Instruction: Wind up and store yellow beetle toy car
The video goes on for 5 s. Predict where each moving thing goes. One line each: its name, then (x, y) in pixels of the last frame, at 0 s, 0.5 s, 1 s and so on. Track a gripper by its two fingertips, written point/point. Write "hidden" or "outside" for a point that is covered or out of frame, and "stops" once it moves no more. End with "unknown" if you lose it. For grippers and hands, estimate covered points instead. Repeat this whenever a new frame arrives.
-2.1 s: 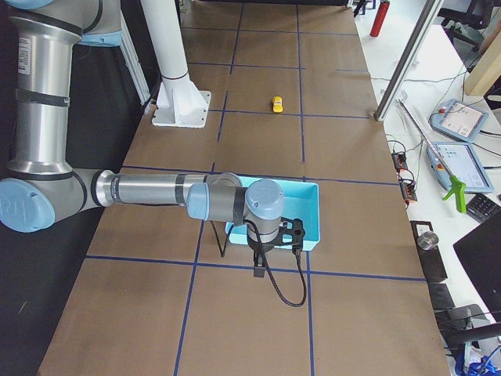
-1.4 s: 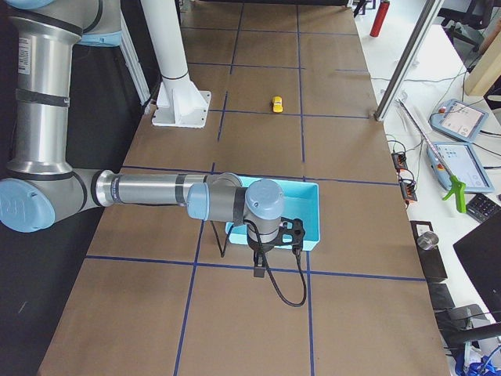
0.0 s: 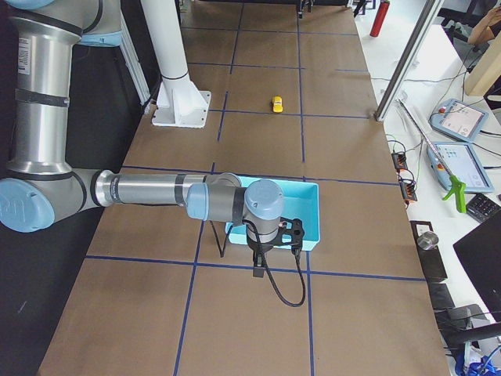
robot's left gripper: (310, 13)/(301, 19) (305, 43)/(293, 46) (293, 72)/(277, 72) (286, 91)/(269, 90) (288, 97)/(270, 95) (288, 97)/(271, 95) (289, 101)/(272, 100) (289, 105)/(272, 104) (286, 108)/(270, 107) (282, 109)/(271, 108) (284, 109)/(275, 109)

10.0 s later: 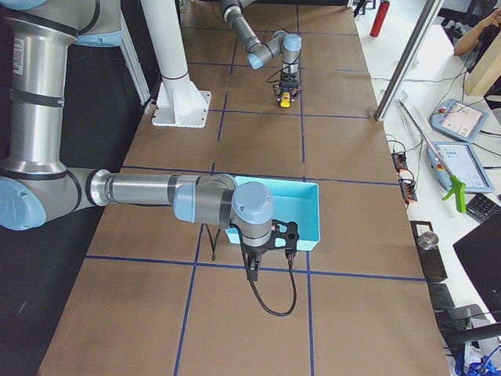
yellow beetle toy car: (285, 100) (284, 98) (284, 96) (283, 93) (284, 128) (286, 167) (287, 176) stops
robot's left gripper: (290, 105)/(281, 105) (289, 103)/(280, 102) (289, 100)/(280, 99) (288, 99)/(279, 98) (292, 97)/(276, 96) (292, 98)/(276, 96) (292, 97)/(276, 96) (298, 90)/(282, 90) (305, 72)/(290, 73) (309, 56)/(295, 59) (316, 41)/(304, 45)
robot's right gripper: (258, 244)/(255, 273) (258, 244)/(255, 273) (258, 244)/(254, 273) (258, 244)/(255, 273) (258, 244)/(255, 273) (258, 244)/(255, 273) (258, 244)/(255, 273) (259, 243)/(256, 273) (260, 243)/(256, 273) (260, 243)/(256, 273) (262, 235)/(260, 263)

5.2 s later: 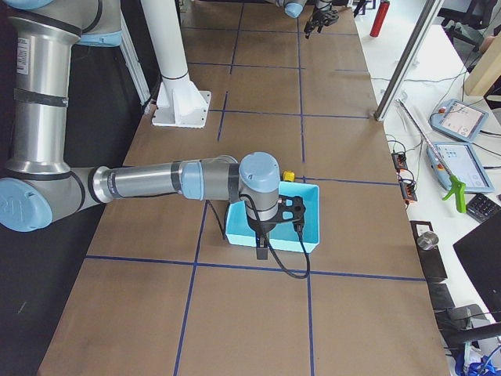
robot's left gripper: (319, 32)/(308, 37) (314, 4)/(308, 11) outside/(304, 0) outside stops
robot's right gripper: (264, 226)/(264, 254) (282, 197)/(286, 222) (294, 168)/(305, 188) (296, 162)/(316, 175) (291, 150)/(313, 160) (289, 156)/(311, 162) (289, 165)/(311, 168) (283, 164)/(304, 167) (280, 166)/(301, 170) (278, 169)/(299, 172) (278, 175)/(298, 177)

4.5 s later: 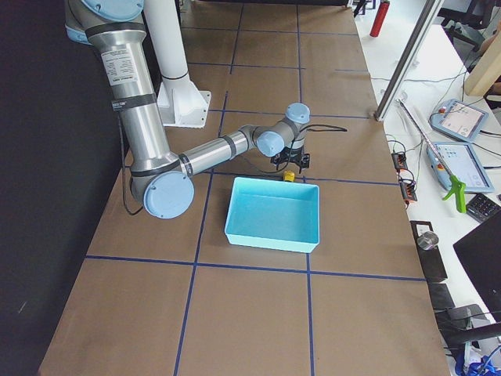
yellow beetle toy car: (288, 179) (288, 179) (288, 179) (288, 178) (288, 176) (288, 169) (287, 146) (280, 155) (272, 172) (272, 198) (272, 214)
robot's right gripper: (278, 169)/(299, 172) (278, 174)/(298, 177) (278, 179)/(299, 182) (278, 178)/(298, 180) (282, 178)/(292, 180) (283, 168)/(293, 169) (282, 142)/(293, 143) (274, 145)/(285, 146) (266, 169)/(278, 170) (264, 195)/(276, 196) (269, 213)/(280, 214)

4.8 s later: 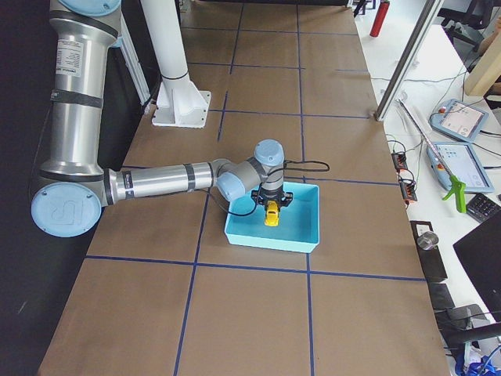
robot's right gripper: (267, 208)/(278, 209) (272, 211)/(283, 212) (268, 208)/(279, 209) (268, 208)/(279, 209) (264, 208)/(275, 210) (263, 208)/(275, 210) (259, 206)/(281, 209) (262, 205)/(285, 208) (273, 210)/(296, 221) (276, 215)/(294, 236) (265, 233)/(268, 262)

